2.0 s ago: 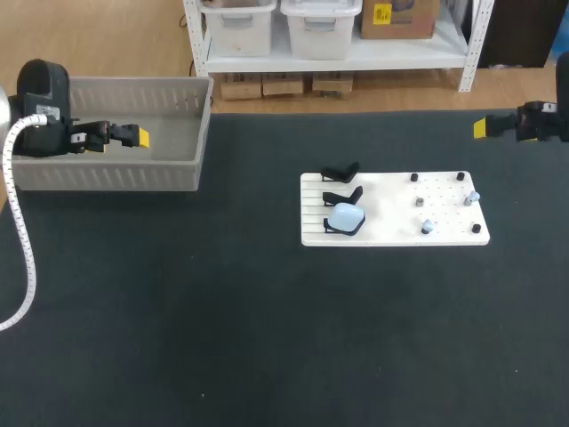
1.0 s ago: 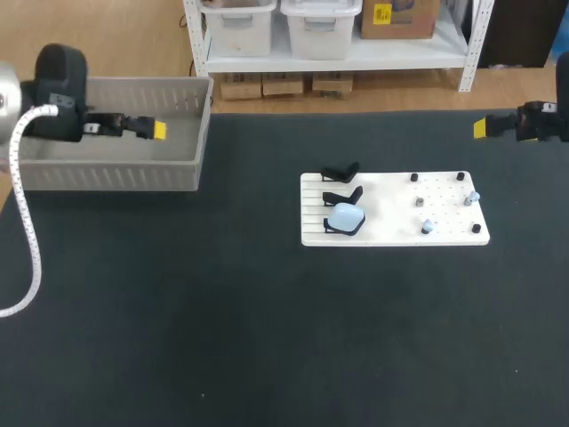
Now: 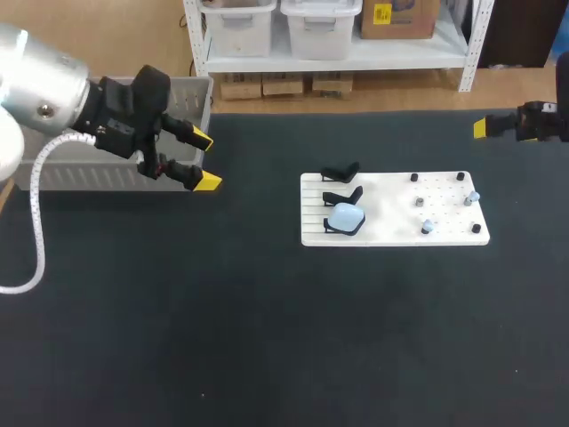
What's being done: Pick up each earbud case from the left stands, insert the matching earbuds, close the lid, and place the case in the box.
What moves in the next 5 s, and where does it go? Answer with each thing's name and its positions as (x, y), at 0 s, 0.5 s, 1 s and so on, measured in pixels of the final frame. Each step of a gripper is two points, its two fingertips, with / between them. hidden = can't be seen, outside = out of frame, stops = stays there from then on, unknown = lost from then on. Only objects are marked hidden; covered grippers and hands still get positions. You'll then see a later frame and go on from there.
robot's left gripper: (209, 145)/(216, 181) (233, 149)/(232, 189) (275, 162)/(270, 202) (298, 171)/(291, 209) (299, 171)/(291, 208) (327, 184)/(320, 221) (336, 199)/(328, 236) (337, 208)/(331, 243) (339, 208)/(335, 237) (340, 211)/(338, 233) (342, 213)/(340, 230)

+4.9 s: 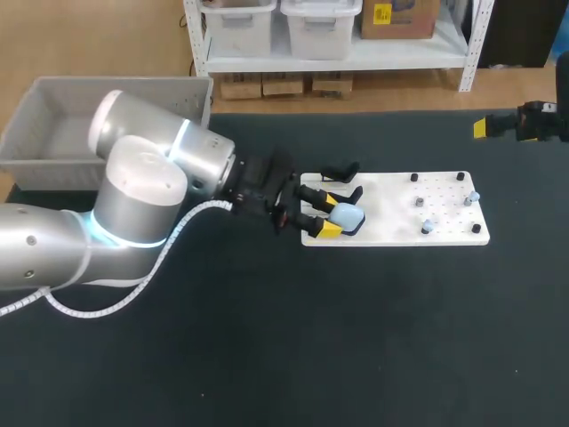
light blue earbud case: (346, 217) (347, 216) (350, 211) (359, 192) (356, 189) (354, 185) stops
robot's left gripper: (341, 213)/(339, 230) (344, 214)/(342, 229) (346, 213)/(344, 223) (363, 186)/(360, 199) (354, 182)/(352, 194) stops
robot's right gripper: (477, 133)/(517, 136) (477, 133)/(517, 136) (477, 133)/(517, 136) (477, 133)/(517, 136) (477, 133)/(517, 136) (477, 133)/(517, 136) (477, 133)/(517, 136) (442, 161)/(481, 152) (405, 196)/(443, 183) (364, 208)/(401, 193) (350, 206)/(386, 196)

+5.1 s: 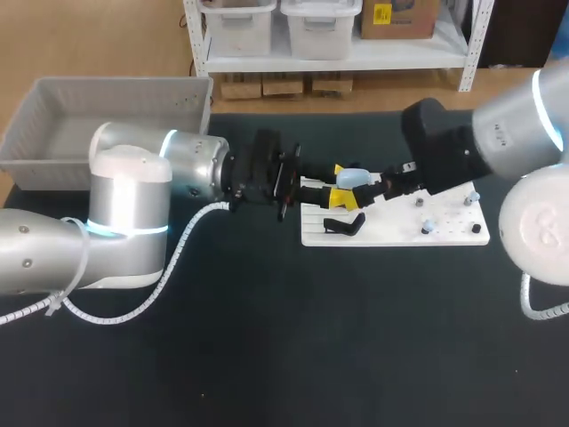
robot's right gripper: (349, 205)/(384, 195) (350, 200)/(385, 193) (354, 195)/(390, 189) (355, 184)/(391, 178) (367, 159)/(404, 151) (422, 166)/(462, 148) (442, 184)/(487, 158) (439, 184)/(487, 156) (440, 186)/(488, 156) (464, 196)/(505, 165) (473, 200)/(489, 187)

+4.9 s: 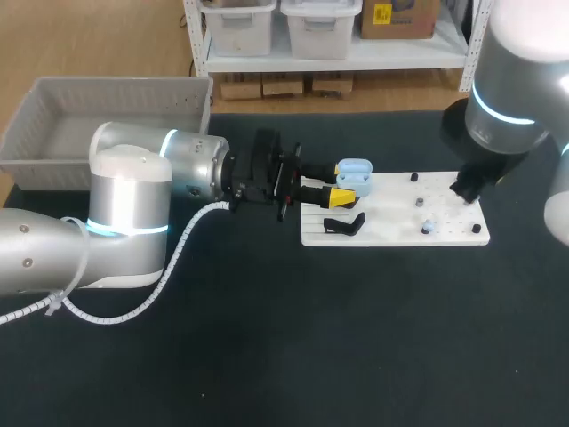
light blue earbud: hidden hidden hidden (473, 197) hidden hidden hidden hidden hidden hidden (390, 164)
robot's right gripper: (471, 199)/(491, 182) (470, 206)/(486, 192) (467, 207)/(484, 192) (468, 206)/(484, 193) (471, 205)/(482, 196) (473, 196)/(480, 190) (485, 174)/(493, 167) (476, 165)/(485, 158) (448, 175)/(457, 170) (400, 175)/(411, 170) (394, 173)/(405, 168)

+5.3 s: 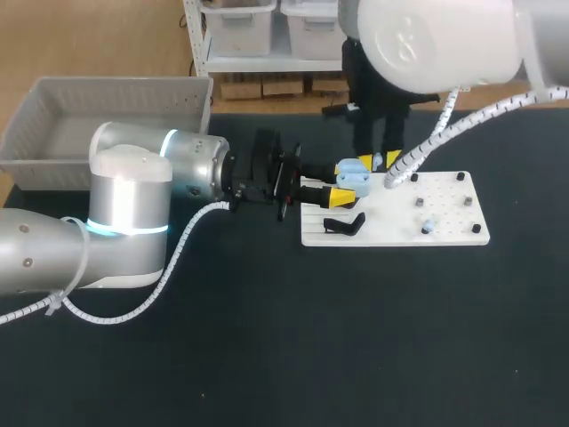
light blue earbud: (377, 161) hidden hidden hidden hidden hidden (365, 174) stops
robot's right gripper: (373, 168)/(385, 166) (374, 172)/(386, 172) (374, 173)/(386, 173) (370, 173)/(382, 175) (368, 173)/(379, 175) (366, 174)/(377, 176) (364, 182)/(375, 185) (359, 177)/(370, 179) (360, 178)/(370, 180) (363, 179)/(373, 181) (351, 181)/(377, 186)

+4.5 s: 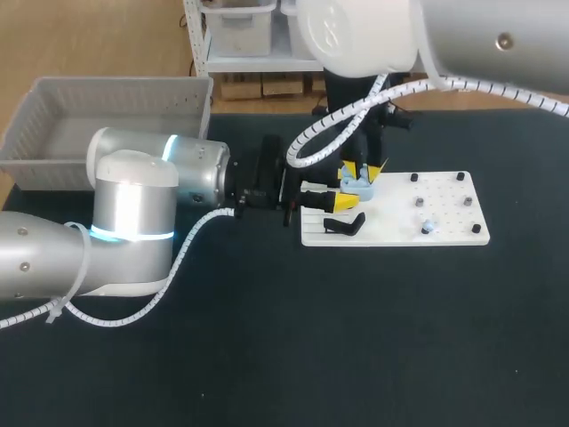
robot's right gripper: (363, 179)/(373, 181) (351, 181)/(377, 186) (364, 178)/(426, 186) (413, 193)/(477, 208) (415, 211)/(478, 218) (414, 218)/(459, 228) (421, 222)/(447, 230) (419, 225)/(444, 234) (420, 227)/(440, 235) (421, 226)/(440, 233) (425, 229)/(435, 233)

